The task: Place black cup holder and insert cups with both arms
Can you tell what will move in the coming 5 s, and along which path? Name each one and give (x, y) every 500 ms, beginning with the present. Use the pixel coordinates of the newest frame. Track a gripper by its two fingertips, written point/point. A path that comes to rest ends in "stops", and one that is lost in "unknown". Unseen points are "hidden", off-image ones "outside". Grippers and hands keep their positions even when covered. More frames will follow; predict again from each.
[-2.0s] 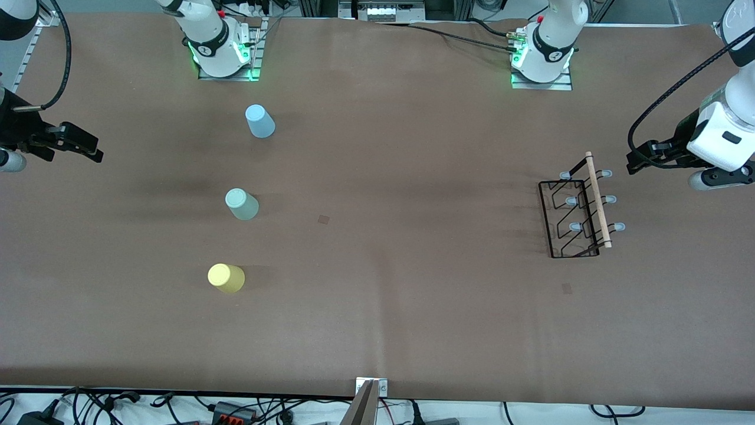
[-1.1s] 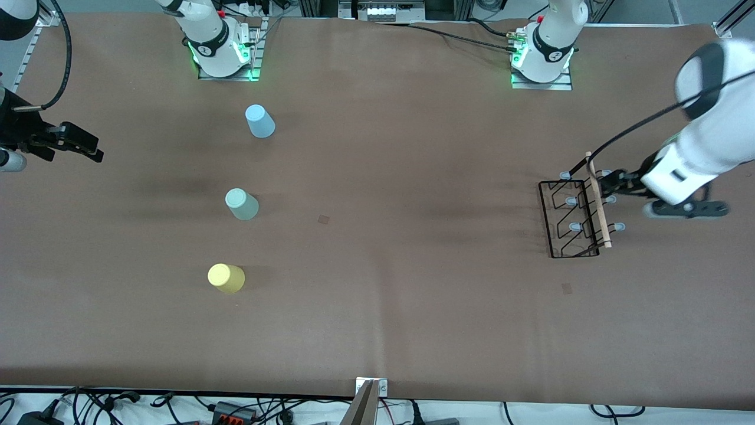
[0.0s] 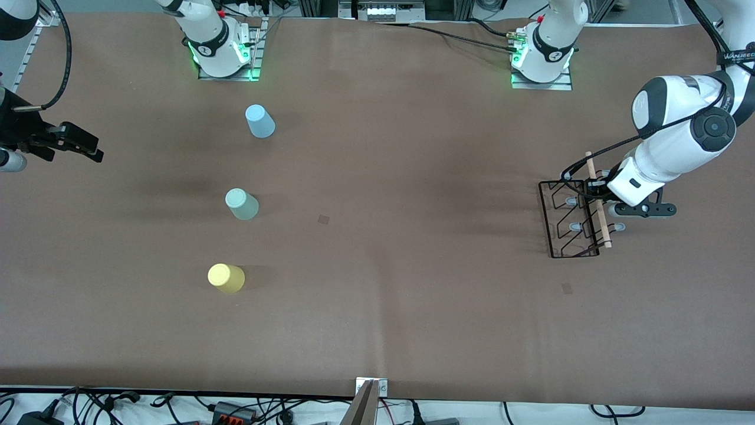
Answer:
black wire cup holder with wooden handle: (578, 210) (576, 210) (546, 203) (454, 192) (403, 187) (394, 190) stops
robot's left gripper: (587, 198)/(603, 198) (590, 197)/(596, 197) (554, 188)/(561, 189) (462, 172)/(468, 173) (407, 168)/(413, 169) (388, 173)/(394, 174) (385, 175)/(394, 175) (391, 172)/(427, 171) (471, 204)/(511, 203) (498, 203)/(539, 200) (605, 195)/(652, 191)
robot's right gripper: (54, 157)/(99, 158) (75, 165)/(117, 165) (139, 186)/(178, 181) (197, 200)/(232, 197) (197, 199)/(230, 201) (210, 198)/(240, 202) (216, 198)/(247, 201) (221, 197)/(251, 200) (227, 199)/(248, 201) (229, 202)/(253, 202) (324, 153)/(349, 155)

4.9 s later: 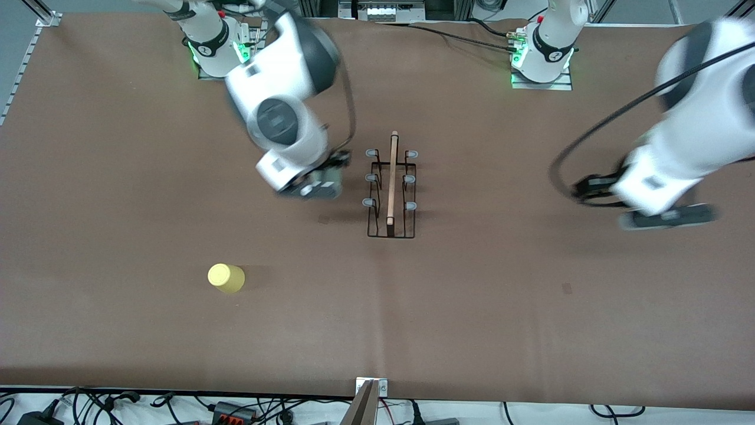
yellow cup: (226, 277) (226, 277) (226, 277) (226, 277) (226, 277) (226, 277) (226, 277) (227, 277) (227, 277) (228, 277) (252, 261)
robot's left gripper: (578, 199)/(624, 195) (626, 178)/(672, 174) (629, 165)/(673, 161) stops
robot's right gripper: (310, 164)/(335, 165) (344, 138)/(369, 139) (350, 136)/(374, 137) (355, 142)/(378, 143) (358, 147)/(381, 147) (353, 156)/(387, 161) (239, 223)/(272, 237) (205, 265)/(236, 275) (205, 271)/(236, 278) (204, 276)/(236, 280) (208, 279)/(230, 281)

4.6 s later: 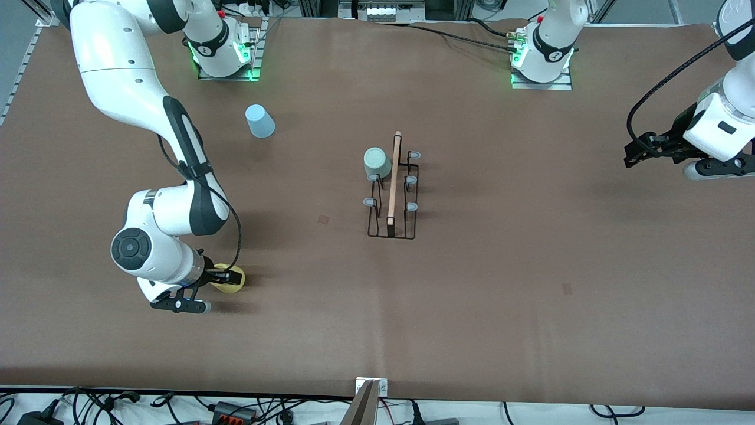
yellow cup: (228, 277) (260, 256) (293, 234) (330, 212) (362, 198) (369, 202) (370, 207) stops
robot's right gripper: (203, 277)/(234, 281) (209, 275)/(231, 276) (233, 254)/(259, 252) (316, 212)/(343, 212) (346, 196)/(370, 198) (352, 201)/(377, 202) (354, 206)/(378, 207) (355, 209)/(378, 210) (350, 210)/(384, 212) (305, 216)/(343, 221) (189, 221)/(231, 225)

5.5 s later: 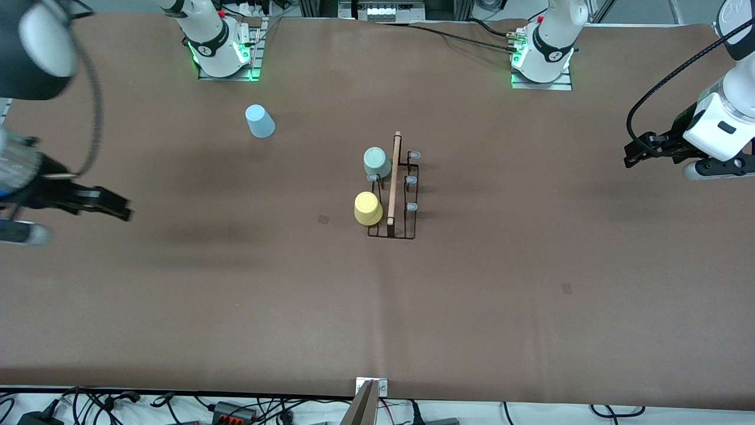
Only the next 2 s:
robot's right gripper: (78, 210)/(124, 216) (37, 202)/(83, 205) (52, 179)/(96, 182) (52, 159)/(98, 161) (55, 158)/(101, 159)

